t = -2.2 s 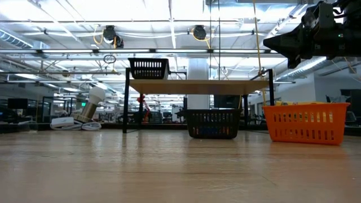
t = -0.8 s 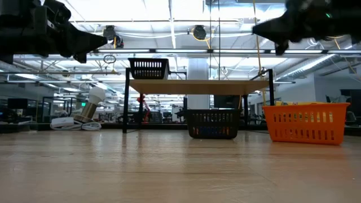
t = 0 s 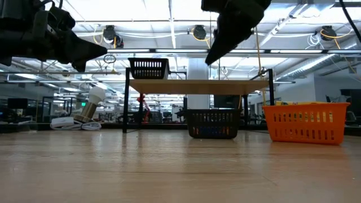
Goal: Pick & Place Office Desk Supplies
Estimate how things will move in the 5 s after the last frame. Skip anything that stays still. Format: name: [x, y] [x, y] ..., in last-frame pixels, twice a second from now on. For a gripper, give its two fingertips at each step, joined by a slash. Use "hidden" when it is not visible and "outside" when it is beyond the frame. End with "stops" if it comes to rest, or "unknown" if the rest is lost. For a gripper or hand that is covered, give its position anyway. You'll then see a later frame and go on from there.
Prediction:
black plastic basket: [213, 124] [213, 124] [213, 124] [213, 124] [214, 119] [221, 94] [228, 68] [218, 35] [207, 43] [202, 55] [196, 65]
robot's right gripper: [205, 64]/[205, 66] [193, 90]/[198, 93] [203, 117]/[206, 114] [213, 130]/[215, 125] [212, 130]/[213, 129] [222, 107]/[222, 107] [231, 69]/[231, 69] [226, 34]/[226, 34] [213, 46]/[213, 46] [203, 57]/[203, 57] [198, 69]/[198, 69]

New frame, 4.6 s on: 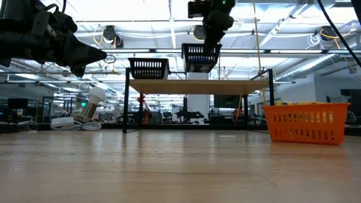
black plastic basket: [201, 58] [195, 67] [196, 71] [197, 71] [197, 69] [197, 68] stops
robot's left gripper: [107, 54]/[106, 53] [107, 54]/[106, 53] [106, 54]/[106, 53] [107, 54]/[106, 53] [107, 54]/[106, 53] [107, 54]/[106, 53] [106, 53]/[105, 53] [106, 54]/[105, 53] [106, 57]/[105, 56] [106, 30]/[106, 30] [106, 28]/[106, 27]
robot's right gripper: [204, 59]/[204, 59] [197, 69]/[197, 69] [200, 79]/[200, 79] [201, 78]/[201, 78] [201, 77]/[201, 78] [198, 70]/[198, 71] [201, 72]/[201, 72] [203, 67]/[204, 67] [217, 9]/[219, 15] [249, 9]/[249, 10] [260, 47]/[260, 47]

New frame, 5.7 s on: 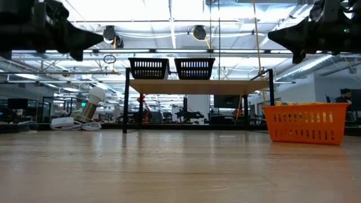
orange plastic basket: [306, 123] [306, 123] [306, 123] [306, 123] [306, 123] [306, 123] [306, 123] [306, 123] [306, 123] [313, 122] [333, 107]
robot's left gripper: [103, 37]/[103, 36] [102, 45]/[102, 45] [104, 53]/[104, 53] [104, 57]/[104, 56] [105, 55]/[105, 55] [105, 60]/[105, 60] [104, 63]/[104, 63] [104, 65]/[104, 65] [104, 69]/[104, 69] stops
robot's right gripper: [270, 43]/[270, 43] [268, 46]/[268, 46] [266, 57]/[266, 57] [261, 51]/[261, 51] [252, 23]/[252, 23] [272, 45]/[271, 47] [295, 73]/[297, 80] [291, 104]/[295, 106] [297, 130]/[301, 128] [309, 138]/[309, 138] [349, 120]/[349, 120]

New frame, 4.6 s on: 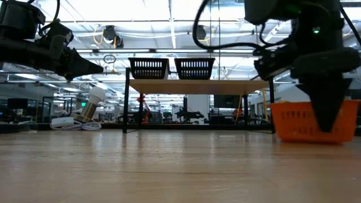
orange plastic basket: [315, 121] [337, 104] [319, 65] [300, 27] [278, 23] [256, 24] [239, 36] [240, 56] [239, 69] [236, 70] [235, 70]
robot's right gripper: [317, 137]/[317, 137] [354, 117]/[354, 117] [350, 66]/[350, 66] [327, 35]/[327, 35] [318, 34]/[318, 34] [269, 24]/[269, 24] [250, 42]/[250, 42] [248, 59]/[248, 59] [251, 77]/[251, 77] [244, 79]/[244, 79] [244, 80]/[244, 80]

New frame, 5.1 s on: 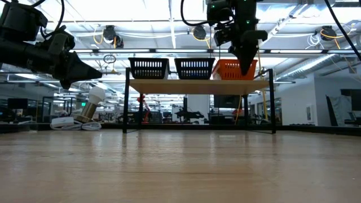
orange plastic basket: [235, 70] [236, 70] [236, 70] [240, 69] stops
robot's left gripper: [102, 76]/[102, 75] [102, 76]/[102, 75] [102, 76]/[102, 75] [102, 74]/[102, 74] [106, 47]/[106, 47] [104, 18]/[104, 17] [97, 31]/[97, 31] [96, 47]/[96, 47] [96, 56]/[96, 56] stops
robot's right gripper: [244, 80]/[244, 80] [246, 80]/[246, 80] [252, 78]/[249, 80] [259, 67]/[256, 69] [232, 20]/[231, 27] [252, 36]/[252, 37] [274, 34]/[274, 34] [273, 60]/[273, 60] [274, 60]/[274, 60] [274, 60]/[274, 60] [272, 72]/[272, 73]

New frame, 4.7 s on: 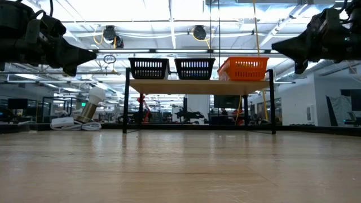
robot's right gripper: [273, 59]/[273, 59] [274, 62]/[274, 62] [269, 65]/[269, 65] [270, 74]/[270, 75] [270, 74]/[270, 74] [270, 74]/[270, 74] [271, 72]/[271, 72] stops

